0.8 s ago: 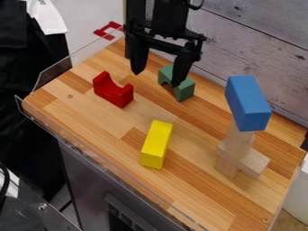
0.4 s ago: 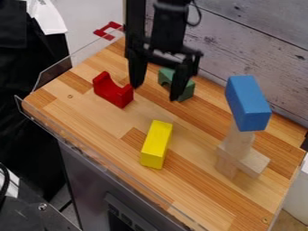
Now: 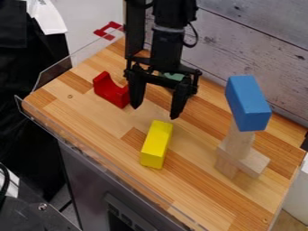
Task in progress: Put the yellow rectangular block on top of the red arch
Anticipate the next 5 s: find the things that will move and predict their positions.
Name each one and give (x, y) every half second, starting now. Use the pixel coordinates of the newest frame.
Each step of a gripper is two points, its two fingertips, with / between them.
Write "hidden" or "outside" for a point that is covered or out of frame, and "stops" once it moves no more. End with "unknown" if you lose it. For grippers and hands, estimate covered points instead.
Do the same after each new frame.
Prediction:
yellow rectangular block: (156, 145) (156, 145) (156, 145) (160, 123) (156, 82) (143, 64) (134, 65) (126, 66) (118, 68) (120, 71) (119, 72)
black robot gripper: (135, 109)/(173, 119) (132, 127)/(172, 135) (131, 136)/(171, 145) (141, 117)/(174, 124) (143, 77)/(170, 80) (130, 62)/(155, 58) (123, 66)/(145, 57) (116, 69)/(135, 57) (110, 72)/(127, 57) (112, 75)/(128, 61) (113, 75)/(129, 62)

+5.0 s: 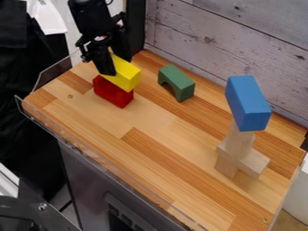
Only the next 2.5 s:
black robot gripper: (113, 75)/(129, 62) (112, 75)/(127, 62) (111, 76)/(126, 63) (105, 79)/(127, 63) (96, 58)/(122, 42) (136, 16)/(170, 25)

